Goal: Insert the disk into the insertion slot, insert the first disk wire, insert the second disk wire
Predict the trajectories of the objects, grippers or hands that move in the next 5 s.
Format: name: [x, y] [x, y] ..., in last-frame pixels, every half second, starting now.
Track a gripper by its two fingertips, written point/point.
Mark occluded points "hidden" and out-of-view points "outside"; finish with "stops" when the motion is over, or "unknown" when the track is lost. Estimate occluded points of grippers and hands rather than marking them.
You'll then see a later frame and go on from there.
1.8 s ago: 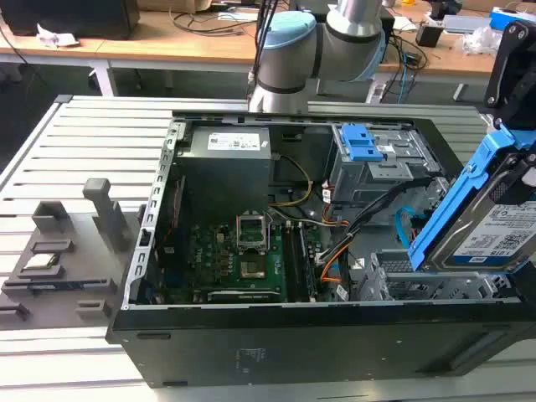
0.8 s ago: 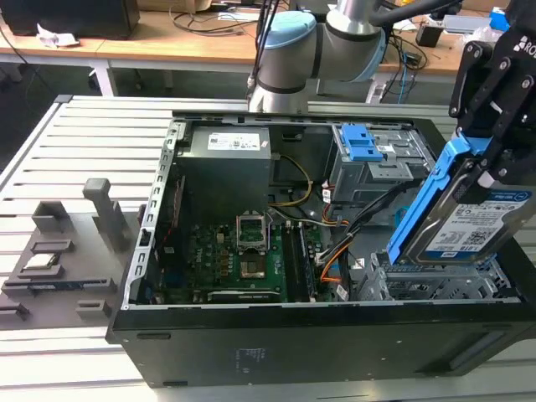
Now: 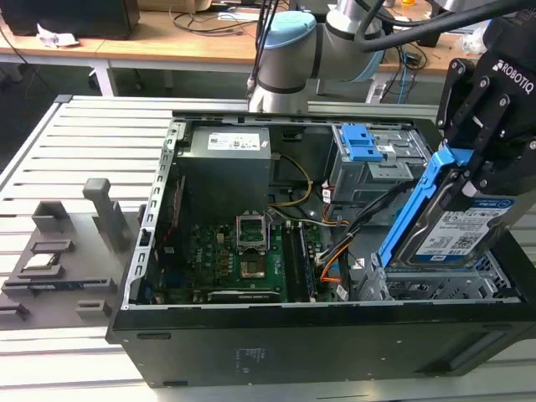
hard disk in blue caddy: [457, 213] [449, 225] [443, 234] [438, 242] [435, 247] [430, 255] [424, 265] [419, 275] [413, 285] [410, 289] [410, 289]
gripper: [361, 203]/[368, 225] [356, 217]/[363, 238] [354, 224]/[361, 246] [351, 233]/[358, 254] [349, 239]/[355, 260] [349, 238]/[356, 260] [349, 236]/[356, 263] [351, 244]/[354, 255] [352, 249]/[352, 250] [352, 249]/[352, 250] [378, 244]/[378, 244]

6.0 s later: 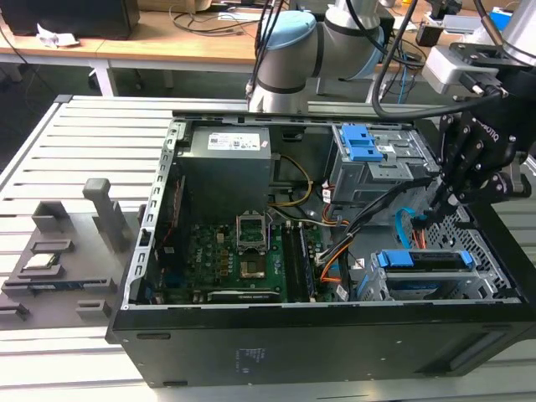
red and orange power cable: [422, 233] [422, 233] [422, 233] [422, 233] [422, 233] [424, 234] [427, 236] [430, 239] stops
gripper: [379, 223]/[380, 224] [377, 220]/[382, 233] [375, 225]/[380, 238] [375, 227]/[380, 239] [376, 229]/[379, 237] [377, 232]/[378, 236] [383, 250]/[385, 255] [386, 257]/[388, 262] stops

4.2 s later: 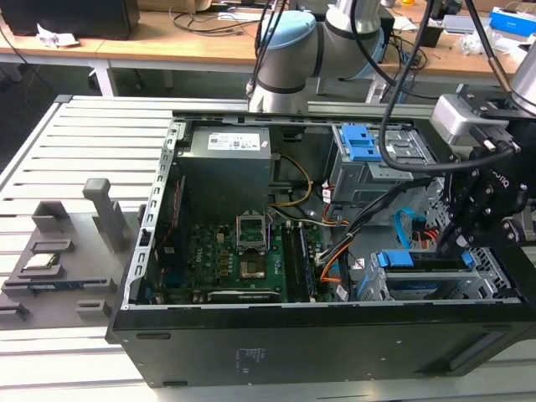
gripper: [387, 260]/[389, 264] [387, 260]/[389, 265] [386, 262]/[388, 267] [385, 263]/[387, 268] [387, 255]/[391, 265] [394, 241]/[394, 241] [397, 233]/[397, 234] [397, 233]/[397, 234] [394, 228]/[398, 238] [371, 229]/[375, 239] [351, 236]/[354, 245]

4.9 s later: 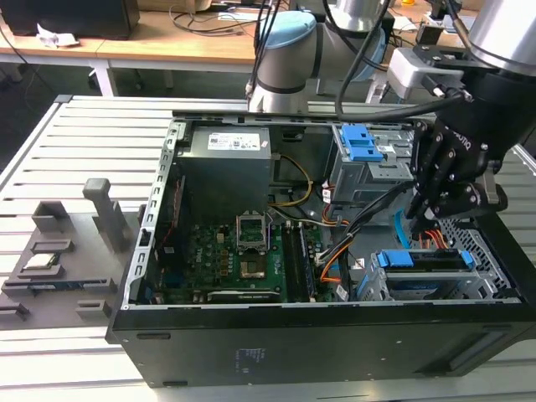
blue SATA data cable: [405, 224] [405, 224] [406, 225] [407, 228] [409, 230] [411, 232] stops
gripper: [352, 234]/[355, 244] [351, 237]/[354, 245] [352, 239]/[354, 243] [355, 249]/[356, 253] [360, 253]/[361, 258] [364, 257]/[366, 261] [366, 258]/[367, 262] [368, 259]/[370, 264] [368, 262]/[370, 266] stops

